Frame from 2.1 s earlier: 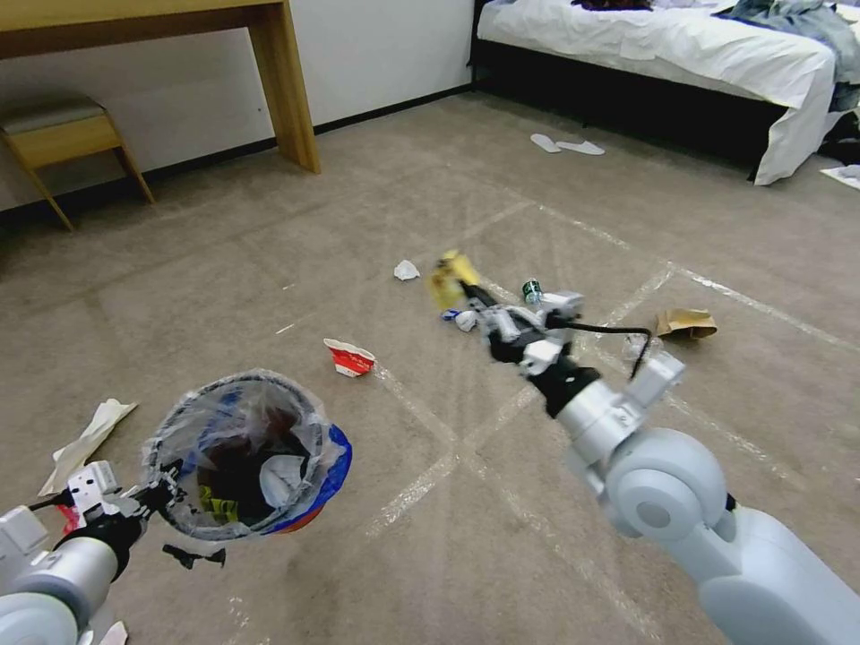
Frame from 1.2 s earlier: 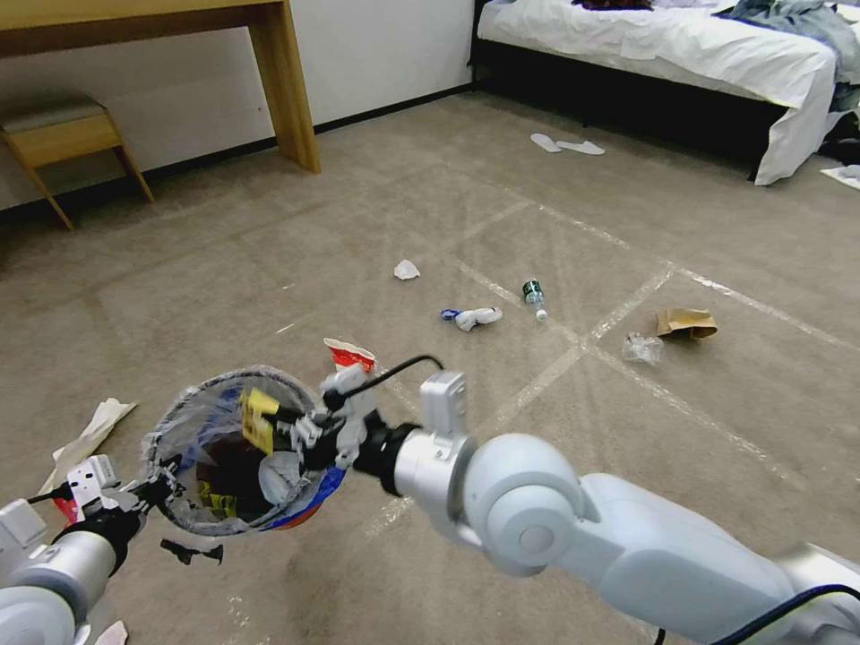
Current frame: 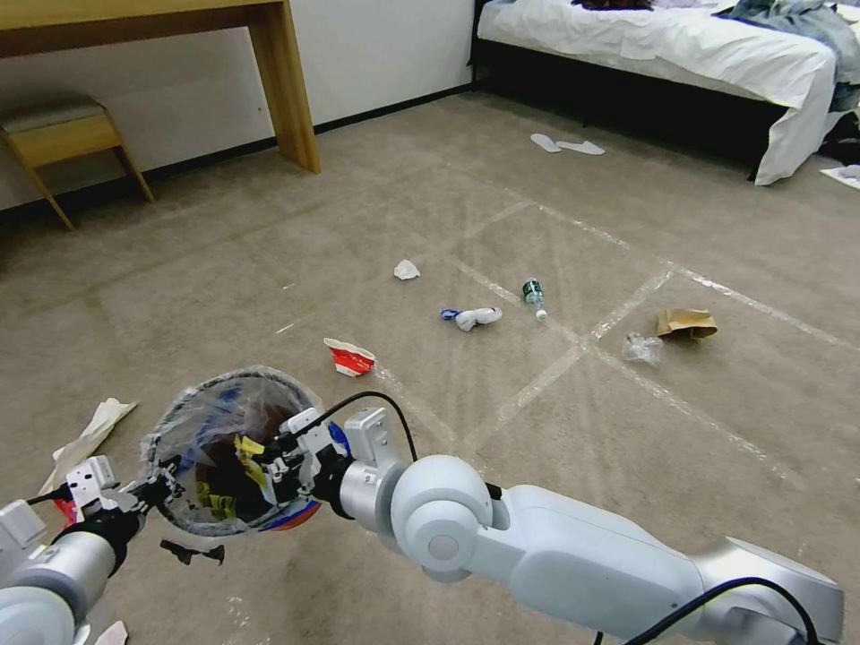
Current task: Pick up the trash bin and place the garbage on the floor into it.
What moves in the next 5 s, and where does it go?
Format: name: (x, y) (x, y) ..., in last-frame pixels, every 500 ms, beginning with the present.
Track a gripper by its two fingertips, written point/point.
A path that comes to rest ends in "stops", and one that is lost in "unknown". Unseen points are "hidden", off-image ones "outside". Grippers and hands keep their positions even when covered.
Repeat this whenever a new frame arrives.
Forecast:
trash bin with plastic liner: (243, 451) (242, 451) (239, 453) (236, 453) (233, 449) (230, 448) (231, 447) (237, 449) (230, 451) (221, 453) (214, 456)
yellow wrapper: (251, 462) (271, 461) hidden (285, 477) (283, 473) (279, 474) (281, 472) (287, 472) (280, 474) (270, 476) (262, 478)
crushed red and white paper cup: (349, 357) (349, 357) (349, 357) (349, 357) (349, 357) (349, 357) (349, 357) (348, 365) (346, 379) (343, 394) (341, 411)
blue and white plastic bag: (472, 319) (472, 319) (472, 319) (472, 319) (472, 319) (472, 319) (472, 319) (473, 324) (474, 335) (475, 347) (477, 360)
robot's left gripper: (176, 459)/(176, 459) (173, 461)/(174, 460) (171, 462)/(171, 462) (166, 461)/(166, 461) (160, 458)/(161, 458) (156, 459)/(156, 459) (156, 458)/(157, 458) (166, 459)/(166, 459) (166, 459)/(166, 459) (148, 466)/(148, 465) (142, 468)/(142, 467)
robot's right gripper: (258, 455)/(257, 455) (280, 452)/(270, 459) (288, 440)/(238, 469) (282, 298)/(209, 317) (565, 180)/(502, 191) (700, 244)/(620, 254) (699, 315)/(613, 324) (688, 330)/(604, 337) (663, 337)/(583, 345) (660, 340)/(580, 347) (655, 337)/(576, 344)

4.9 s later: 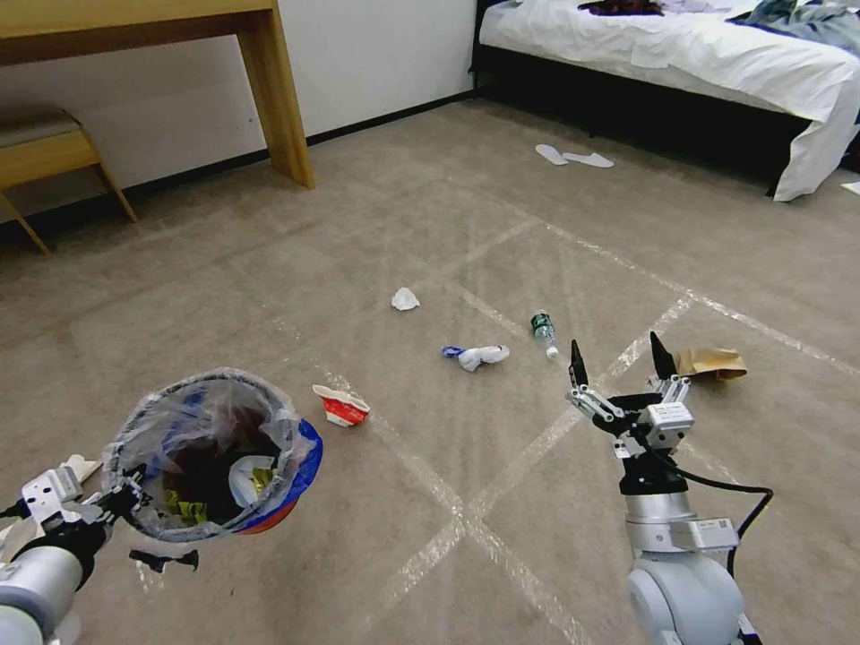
trash bin with plastic liner: (214, 456) (214, 456) (213, 456) (204, 458) (195, 461) (185, 464) stops
yellow wrapper: (262, 478) (262, 478) (262, 478) (254, 482) (244, 486) (234, 491) stops
crushed red and white paper cup: (341, 406) (337, 431) (335, 442) (334, 446) (334, 449) (333, 452) (332, 463) (331, 472) (330, 478) (330, 483) (329, 486)
blue and white plastic bag: (476, 356) (478, 375) (478, 384) (479, 387) (479, 390) (480, 392) (481, 400) (481, 407) (481, 412) stops
robot's left gripper: (141, 468)/(141, 468) (142, 467)/(143, 467) (142, 468)/(143, 468) (118, 475)/(118, 475) (104, 485)/(105, 484) (107, 483)/(107, 483) stops
robot's right gripper: (655, 337)/(577, 344) (651, 337)/(574, 344) (642, 338)/(567, 345) (643, 337)/(567, 344) (639, 335)/(564, 343) (637, 336)/(563, 343) (639, 333)/(565, 341) (637, 333)/(563, 341) (637, 333)/(563, 341) (633, 334)/(560, 342) (627, 336)/(555, 344)

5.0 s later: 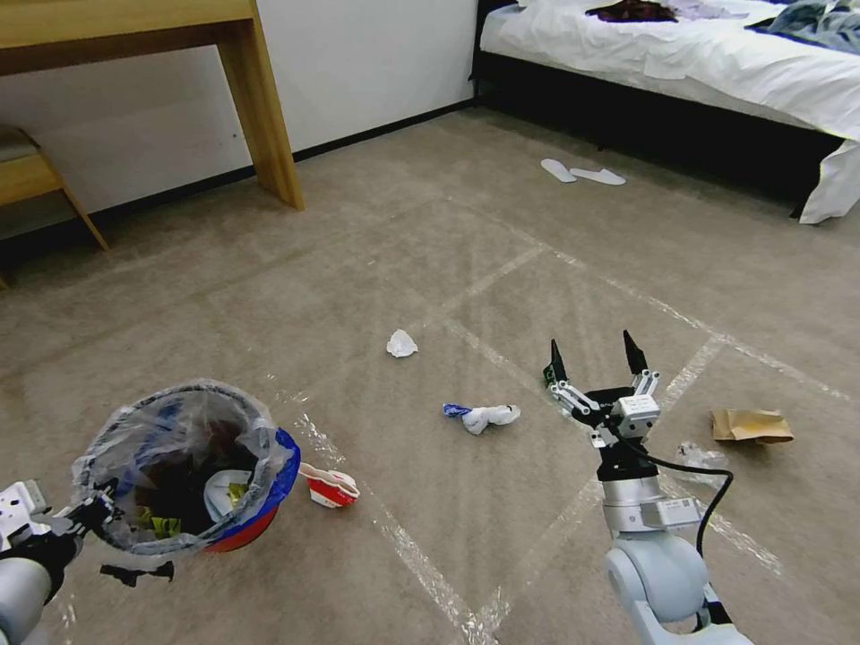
trash bin with plastic liner: (185, 466) (179, 468) (173, 468) (168, 468) (161, 465) (163, 469) (161, 476) (158, 478) (161, 484) (167, 480) (192, 470)
yellow wrapper: (236, 493) (231, 496) (226, 496) (222, 494) (217, 490) (219, 492) (216, 499) (215, 501) (218, 507) (222, 503) (245, 496)
crushed red and white paper cup: (329, 486) (329, 486) (329, 486) (329, 486) (329, 486) (329, 486) (329, 486) (328, 486) (327, 486) (331, 473) (382, 363)
robot's left gripper: (113, 482)/(114, 482) (102, 485)/(103, 485) (95, 487)/(96, 487) (91, 489)/(92, 488) (82, 486)/(82, 486) (86, 491)/(86, 491) (83, 500)/(83, 500) (80, 502)/(81, 501) (83, 506)/(84, 506) (90, 502)/(90, 502) (119, 489)/(120, 489)
robot's right gripper: (627, 336)/(555, 344) (632, 332)/(559, 341) (606, 318)/(536, 334) (465, 329)/(413, 352) (379, 423)/(339, 463) (366, 452)/(336, 499) (363, 461)/(337, 504) (350, 468)/(331, 499) (340, 478)/(334, 489) (345, 474)/(345, 474) (399, 371)/(399, 372)

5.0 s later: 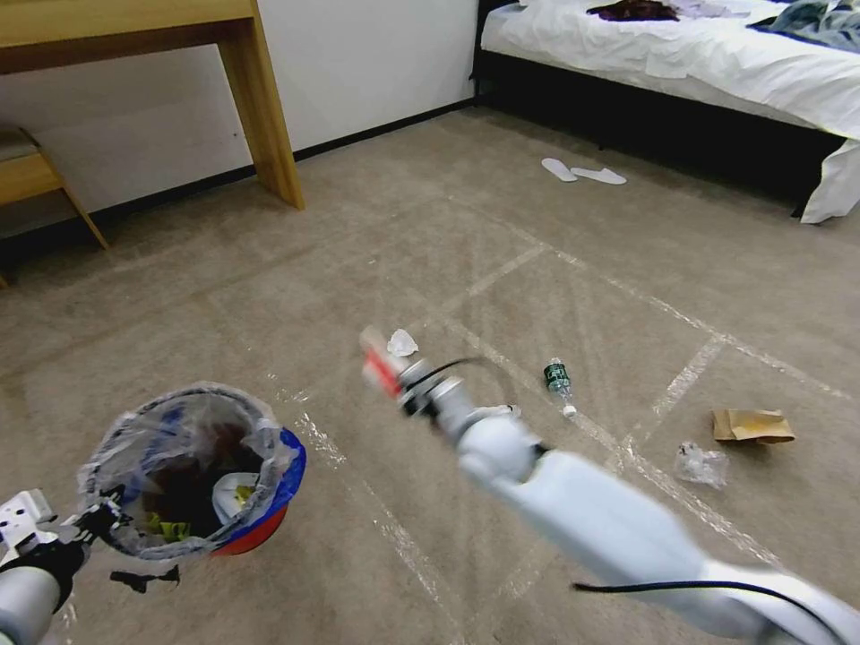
trash bin with plastic liner: (192, 470) (216, 466) (236, 458) (240, 453) (240, 451) (238, 451) (237, 452) (236, 454) (236, 455) (228, 454) (220, 451)
yellow wrapper: (245, 496) (265, 493) (282, 486) hidden hidden (286, 478) hidden hidden (286, 480) (279, 477) (272, 473)
crushed red and white paper cup: (382, 363) (400, 281) (298, 306) (254, 387) (241, 425) (248, 426) (243, 425) (250, 469) (256, 499) (248, 496) (241, 492)
robot's left gripper: (119, 489)/(120, 489) (145, 480)/(145, 480) (166, 469)/(166, 469) (178, 460)/(178, 460) (175, 459)/(175, 459) (174, 460)/(174, 459) (172, 462)/(172, 462) (170, 463)/(171, 462) (169, 465)/(169, 465) (160, 464)/(160, 464) (145, 462)/(146, 462)
robot's right gripper: (399, 371)/(399, 372) (410, 298)/(410, 298) (316, 330)/(316, 330) (253, 417)/(252, 417) (256, 442)/(255, 442) (275, 435)/(274, 435) (261, 435)/(260, 436) (268, 427)/(245, 445) (284, 412)/(228, 455) (308, 267)/(238, 292) (512, 181)/(448, 195)

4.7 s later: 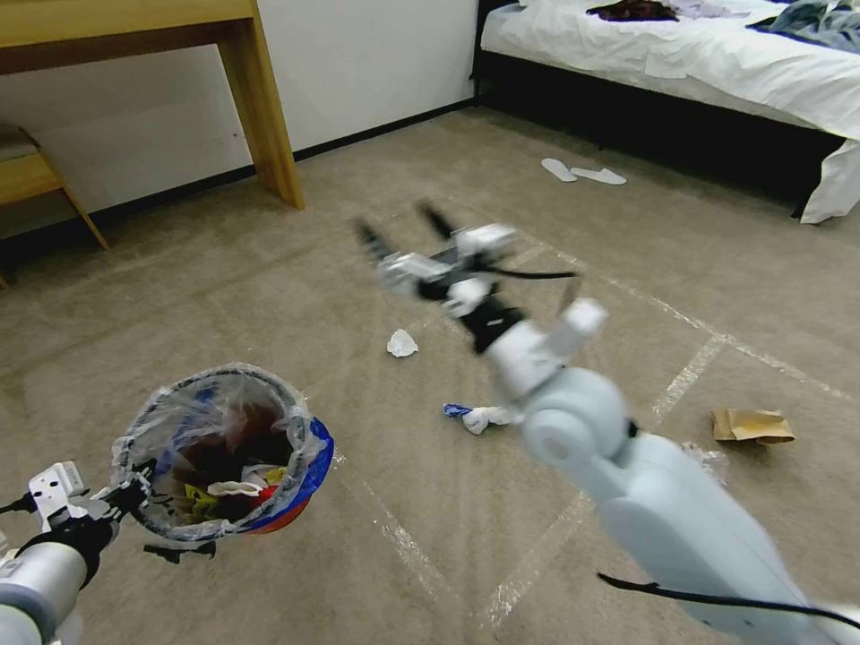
blue and white plastic bag: (481, 417) (481, 417) (481, 417) (481, 417) (483, 426) (487, 453) (489, 477) (491, 488) stops
robot's right gripper: (387, 221)/(323, 238) (618, 190)/(547, 202) (732, 267)/(645, 270) (687, 337)/(598, 340) (666, 347)/(582, 351) (666, 342)/(583, 345) (663, 344)/(581, 346) (637, 374)/(568, 364) (555, 486)/(508, 459) (534, 510)/(494, 478) (513, 501)/(477, 472)

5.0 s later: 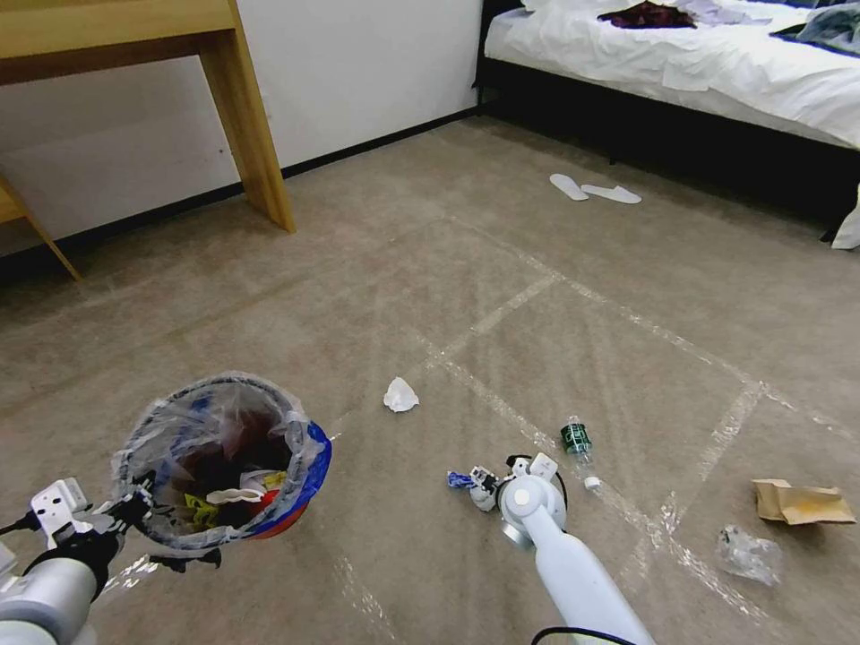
trash bin with plastic liner: (222, 461) (222, 460) (222, 460) (230, 458) (246, 455) (254, 454) (262, 453) (265, 454) (266, 456) stops
yellow wrapper: (274, 480) (274, 479) (274, 478) (282, 477) (293, 476) hidden hidden hidden hidden hidden hidden
crushed red and white paper cup: (243, 501) (243, 500) (243, 500) (251, 499) (264, 497) (267, 497) stops
blue and white plastic bag: (492, 490) (494, 487) (503, 477) (515, 393) (479, 311) (383, 371) (287, 430) (258, 452) (273, 448) (288, 443) (279, 460)
robot's left gripper: (149, 475)/(150, 475) (148, 475)/(149, 474) (149, 476)/(150, 475) (157, 473)/(157, 472) (178, 466)/(178, 465) (196, 461)/(197, 461) stops
robot's right gripper: (513, 501)/(477, 472) (502, 495)/(482, 479) (494, 490)/(493, 489) (513, 415)/(513, 415) (477, 257)/(476, 257) (323, 305)/(322, 305) (257, 434)/(257, 434) (273, 465)/(273, 465) (286, 457)/(286, 457) (296, 455)/(296, 455) (298, 454)/(284, 461)

